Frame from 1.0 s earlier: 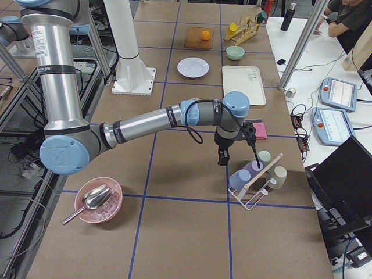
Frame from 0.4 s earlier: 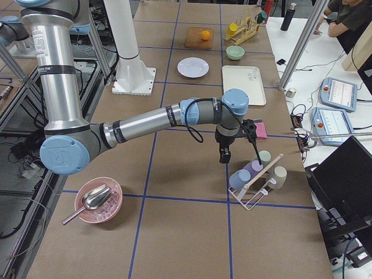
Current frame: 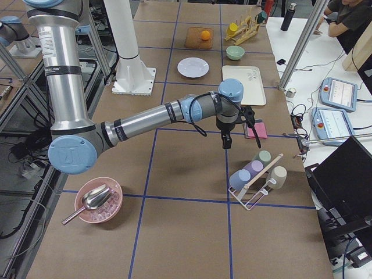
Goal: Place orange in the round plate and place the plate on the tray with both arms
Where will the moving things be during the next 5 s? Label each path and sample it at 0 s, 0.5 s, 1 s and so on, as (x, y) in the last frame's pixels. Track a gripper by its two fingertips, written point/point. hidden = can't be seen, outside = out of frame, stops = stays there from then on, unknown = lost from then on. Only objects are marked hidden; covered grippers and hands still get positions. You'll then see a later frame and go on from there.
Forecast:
orange: (205, 35) (205, 35) (205, 35) (205, 35) (205, 35) (205, 35) (205, 35) (203, 40) (198, 52) (195, 58) (194, 63)
robot's left gripper: (215, 4)/(214, 9) (212, 16)/(212, 22) (209, 24)/(210, 29) (209, 27)/(209, 33) (208, 31)/(209, 37) (208, 34)/(208, 39) (208, 35)/(208, 39) (206, 42)/(208, 46) (201, 53)/(203, 57) (198, 55)/(200, 61) (197, 55)/(200, 61)
robot's right gripper: (220, 115)/(223, 131) (212, 90)/(212, 105) (204, 70)/(202, 86) (201, 65)/(198, 80) (200, 65)/(196, 79) (199, 65)/(196, 79) (197, 63)/(194, 77) (196, 61)/(194, 75) (197, 63)/(195, 76) (193, 67)/(192, 80) (190, 68)/(189, 80)

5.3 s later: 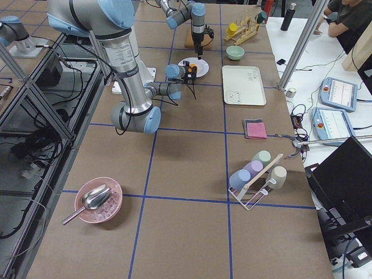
orange: (192, 67) (194, 63) (196, 58) (208, 58) (220, 58) (232, 62) (242, 75) (245, 78) stops
white round plate: (193, 67) (194, 65) (194, 62) (206, 61) (218, 60) (228, 63) (238, 76) (241, 79) (243, 82) stops
robot's left gripper: (197, 54)/(199, 60) (197, 53)/(200, 60) (197, 53)/(200, 59) (198, 47)/(199, 52) (201, 38)/(202, 43) (206, 30)/(206, 35) (209, 24)/(207, 30) (210, 20)/(208, 27) (210, 20)/(208, 26) (210, 19)/(209, 25) (212, 13)/(209, 19)
robot's right gripper: (190, 67)/(189, 79) (190, 66)/(189, 74) (191, 64)/(191, 65) (193, 61)/(193, 62) (205, 55)/(205, 55) (220, 63)/(220, 64) (230, 73)/(229, 74) (232, 76)/(232, 77) (236, 80)/(234, 83) (233, 76)/(227, 87) (223, 81)/(223, 93)

